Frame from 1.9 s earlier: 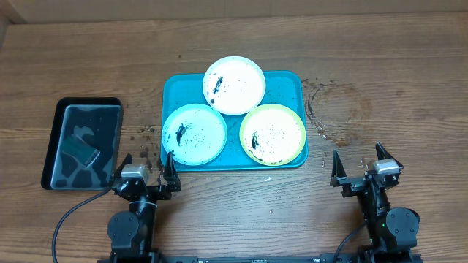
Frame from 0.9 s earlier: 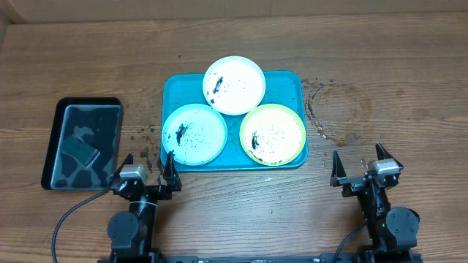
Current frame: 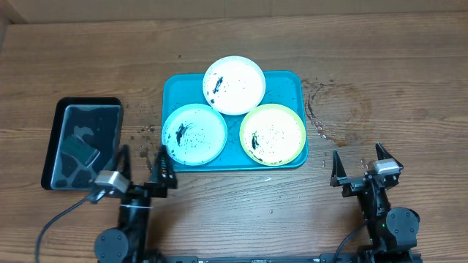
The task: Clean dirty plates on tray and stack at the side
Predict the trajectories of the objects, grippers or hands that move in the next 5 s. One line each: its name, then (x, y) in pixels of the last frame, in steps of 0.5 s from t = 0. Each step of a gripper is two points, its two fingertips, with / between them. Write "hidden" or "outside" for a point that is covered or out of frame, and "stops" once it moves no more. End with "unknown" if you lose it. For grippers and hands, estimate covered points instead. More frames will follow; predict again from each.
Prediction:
robot's left gripper: (126, 145)/(162, 145) (76, 114)/(119, 95) (47, 122)/(87, 100) (41, 170)/(61, 136) (63, 172)/(82, 144) (78, 168)/(96, 145) (83, 158)/(87, 154) (69, 162)/(91, 138) (59, 152)/(80, 130) (68, 142)/(69, 142) (71, 166)/(90, 146)

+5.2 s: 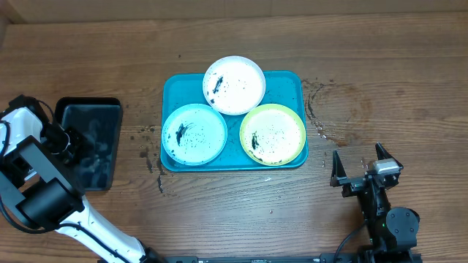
green sponge: (77, 155) (82, 157) (83, 158) (83, 161) (79, 157) (87, 162) (70, 149) (77, 124) (73, 124) (74, 132) (78, 141)
robot's left gripper: (81, 161)/(85, 156) (67, 166)/(91, 141) (73, 146)/(74, 145) (72, 172)/(95, 147) (85, 165)/(90, 160) (77, 162)/(88, 150) (72, 145)/(72, 144) (68, 107)/(68, 107) (75, 122)/(76, 121) (84, 144)/(84, 143) (76, 138)/(76, 138)

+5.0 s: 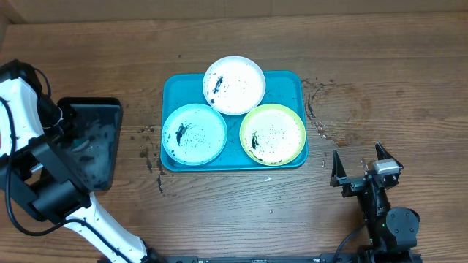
green sponge: (78, 141) (117, 108) (163, 92) (197, 125) (199, 133) stops
robot's left gripper: (76, 138)/(76, 138) (70, 100)/(70, 100) (177, 95)/(177, 95) (202, 126)/(202, 126) (184, 133)/(209, 127) (141, 107)/(174, 91) (138, 115)/(172, 101) (139, 116)/(172, 101) (143, 117)/(177, 102) (149, 115)/(183, 101) (153, 114)/(184, 102)
robot's right gripper: (335, 150)/(376, 143) (335, 150)/(376, 143) (335, 150)/(376, 143) (335, 150)/(376, 143) (335, 150)/(376, 143) (335, 150)/(376, 143) (316, 195)/(351, 153) (313, 145)/(343, 115) (256, 95)/(271, 93) (223, 134)/(247, 137) (214, 119)/(234, 119)

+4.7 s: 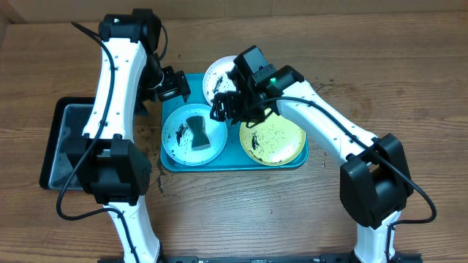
green sponge: (198, 132) (198, 132) (198, 132) (198, 132) (198, 132) (199, 134) (199, 135) (196, 137) (188, 140) (189, 138) (195, 134)
robot's left gripper: (151, 115)/(185, 101) (153, 114)/(182, 103) (155, 114)/(181, 104) (162, 127)/(188, 119) (178, 127)/(196, 120) (189, 139)/(208, 133) (187, 135)/(202, 130) (193, 133)/(193, 133) (177, 138)/(177, 138) (186, 133)/(186, 133) (202, 129)/(202, 129)
robot's right gripper: (212, 118)/(239, 119) (219, 124)/(233, 124) (222, 130)/(232, 129) (227, 133)/(230, 133) (227, 134)/(230, 134) (227, 135)/(230, 135) (227, 135)/(230, 135) stops

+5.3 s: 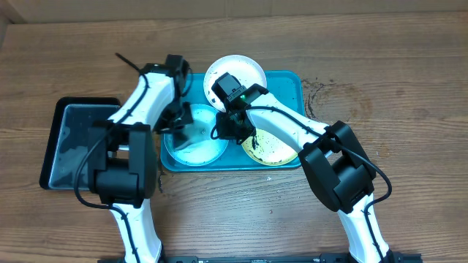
green sponge: (180, 137) (175, 130) (153, 125) (114, 127) (75, 130) (75, 130) (76, 130) (78, 130) (80, 129) (95, 120) (125, 108)
light blue plate: (196, 134) (195, 136) (194, 128) (192, 111) (189, 95) hidden (249, 99) (325, 91) (344, 99) stops
robot's left gripper: (174, 133)/(174, 133) (166, 133)/(167, 133) (133, 102)/(133, 102) (73, 121)/(73, 121) (67, 125)/(67, 125) (67, 126)/(67, 126) (68, 126)/(68, 125) (69, 125)/(70, 125) (72, 123)/(72, 123) (86, 113)/(86, 113) (118, 102)/(118, 102)
robot's right gripper: (229, 138)/(229, 138) (227, 139)/(227, 139) (231, 128)/(231, 128) (225, 92)/(225, 92) (207, 79)/(207, 79) (208, 90)/(208, 90) (287, 92)/(287, 92) (367, 96)/(367, 96) (363, 104)/(381, 114) (287, 83)/(306, 89) (254, 79)/(275, 81)

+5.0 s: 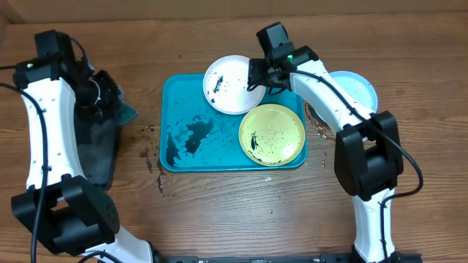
green sponge: (125, 108) (143, 106) (161, 103) (179, 117) (190, 128) (191, 127) (192, 126) (191, 128) (189, 135) (177, 139) (194, 126)
white plate: (235, 85) (219, 98) (204, 111) (199, 123) (197, 131) (196, 132) (195, 134) stops
robot's left gripper: (118, 102)/(118, 102) (123, 101)/(123, 101) (155, 98)/(155, 97) (184, 115)/(184, 115) (188, 124)/(188, 124) (188, 133)/(188, 133) (170, 138)/(170, 138) (193, 114)/(193, 114) (194, 128)/(194, 128) (165, 134)/(165, 134) (197, 124)/(197, 124)
robot's right gripper: (254, 79)/(275, 81) (260, 92)/(268, 93) (239, 109)/(239, 109) (230, 133)/(230, 133) (230, 136)/(230, 136) (227, 139)/(227, 139) stops

